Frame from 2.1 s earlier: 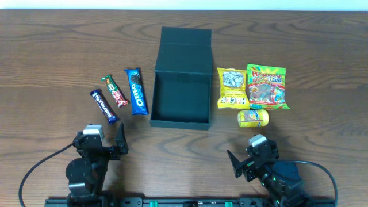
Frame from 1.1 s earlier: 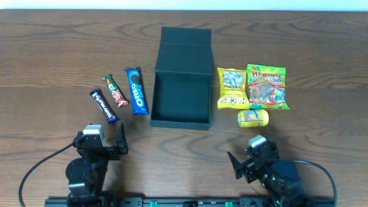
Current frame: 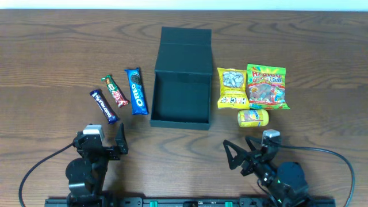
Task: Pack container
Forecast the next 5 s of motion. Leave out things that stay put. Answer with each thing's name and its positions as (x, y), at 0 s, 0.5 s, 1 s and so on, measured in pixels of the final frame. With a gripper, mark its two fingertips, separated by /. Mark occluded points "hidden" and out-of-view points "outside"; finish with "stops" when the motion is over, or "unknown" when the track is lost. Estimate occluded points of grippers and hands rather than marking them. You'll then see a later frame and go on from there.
green Haribo candy bag: (267, 87) (267, 87) (267, 87) (267, 87) (267, 86) (262, 76) (233, 47) (181, 78) (175, 94) (175, 101) (175, 101)
robot's right gripper: (225, 142)/(245, 137) (233, 119)/(260, 113) (234, 79)/(264, 75) (252, 75)/(277, 80) (258, 88)/(269, 90) (267, 81)/(267, 81) (222, 49)/(222, 49) (177, 80)/(177, 80) (156, 83)/(183, 90) (197, 58)/(226, 62) (238, 45)/(268, 49)

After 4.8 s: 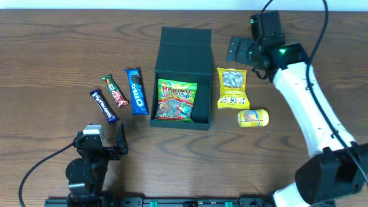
blue Oreo pack: (136, 91) (136, 91) (136, 91) (136, 91) (136, 91) (136, 91) (135, 91) (134, 88) (155, 60) (203, 95) (201, 100)
robot's left gripper: (92, 125)/(121, 125) (95, 119)/(123, 120) (89, 94)/(118, 94) (108, 63)/(134, 61) (119, 85)/(143, 83) (123, 87)/(143, 87) (127, 87)/(140, 87) (128, 83)/(138, 83) (151, 51)/(161, 53) (203, 82)/(213, 85) (197, 92)/(213, 94)
robot's right gripper: (232, 48)/(261, 55) (238, 43)/(267, 45) (237, 38)/(267, 39) (236, 43)/(266, 44) (236, 47)/(266, 48) (236, 47)/(266, 48) (236, 47)/(266, 48) (244, 45)/(274, 47) (267, 43)/(297, 50) (273, 43)/(303, 51) (274, 43)/(303, 51)

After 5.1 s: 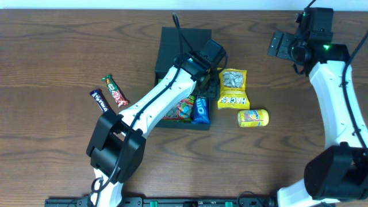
yellow Hacks candy bag: (233, 89) (233, 89) (233, 89) (233, 86) (220, 78) (194, 78) (178, 90) (171, 96) (172, 99) stops
robot's left gripper: (196, 91)/(215, 93) (167, 68)/(190, 68) (110, 60)/(134, 54) (109, 60)/(133, 55) (105, 59)/(129, 54) (84, 58)/(109, 49) stops
robot's right gripper: (274, 43)/(303, 51) (271, 49)/(300, 56) (231, 71)/(257, 74) (230, 86)/(237, 86) (234, 75)/(234, 75) (182, 81)/(182, 81) (161, 89)/(178, 91) (172, 88)/(172, 88) (169, 98)/(169, 98) (168, 100)/(168, 100) (180, 88)/(180, 88)

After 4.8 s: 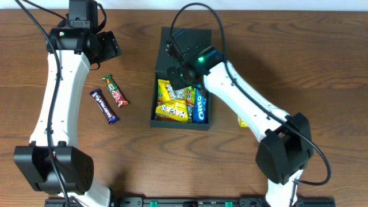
yellow Mentos bottle: (253, 118) hidden (253, 118) (253, 118) (253, 115) (252, 110) (252, 106) (237, 85) (211, 79) (188, 96) (187, 106)
robot's left gripper: (85, 57)/(111, 48) (85, 57)/(111, 48) (87, 58)/(113, 49) (87, 59)/(113, 50) (86, 58)/(114, 49) (86, 55)/(114, 46) (86, 54)/(114, 46) (86, 54)/(114, 46) (86, 54)/(114, 46) (86, 56)/(114, 48) (87, 63)/(115, 56)
robot's right gripper: (178, 80)/(178, 80) (175, 101)/(175, 101) (172, 103)/(172, 103) (231, 76)/(235, 77) (237, 111)/(258, 130) (241, 112)/(255, 130) (243, 108)/(255, 114) (244, 102)/(258, 104) (197, 93)/(212, 93) (176, 105)/(201, 105) (198, 77)/(225, 79)

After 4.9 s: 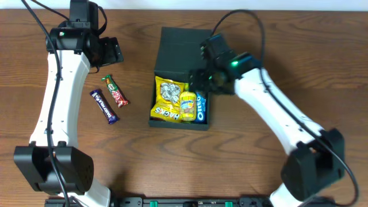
red and green KitKat bar: (115, 91) (115, 91) (115, 91) (115, 91) (116, 91) (134, 79) (162, 59) (190, 84) (200, 99) (202, 103) (202, 103)
robot's left gripper: (86, 61)/(114, 55) (97, 91)/(119, 82) (106, 99)/(121, 88) (113, 102)/(126, 92) (115, 100)/(123, 94) (119, 91)/(121, 90) (167, 68)/(169, 67) (200, 100)/(203, 100) (191, 99)/(214, 98) (113, 89)/(135, 81) (92, 119)/(107, 107)
robot's right gripper: (190, 85)/(216, 87) (223, 64)/(250, 70) (231, 62)/(259, 67) (231, 61)/(260, 66) (231, 59)/(260, 63) (265, 54)/(293, 64) (282, 57)/(310, 70) (283, 54)/(310, 67) stops

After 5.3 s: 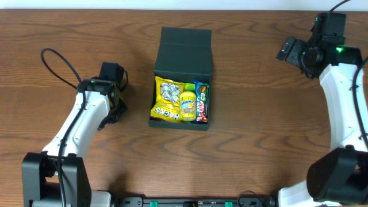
purple Dairy Milk bar: (104, 106) hidden hidden hidden hidden hidden (185, 78) (187, 82) stops
robot's left gripper: (99, 121)/(114, 111) (101, 120)/(115, 112) (106, 120)/(118, 114) (108, 117)/(118, 112) (110, 102)/(114, 101) (152, 68)/(153, 72) (174, 62)/(173, 77) (169, 51)/(172, 64) (136, 53)/(136, 53) (141, 69)/(141, 69) (150, 58)/(150, 58)
robot's right gripper: (283, 51)/(311, 64) (284, 50)/(311, 64) (284, 50)/(311, 64) (284, 50)/(311, 64) (284, 50)/(311, 63) (284, 48)/(311, 62) (284, 49)/(311, 63) (287, 54)/(307, 64) (249, 67)/(249, 67) (217, 73)/(217, 73) (212, 72)/(212, 72)

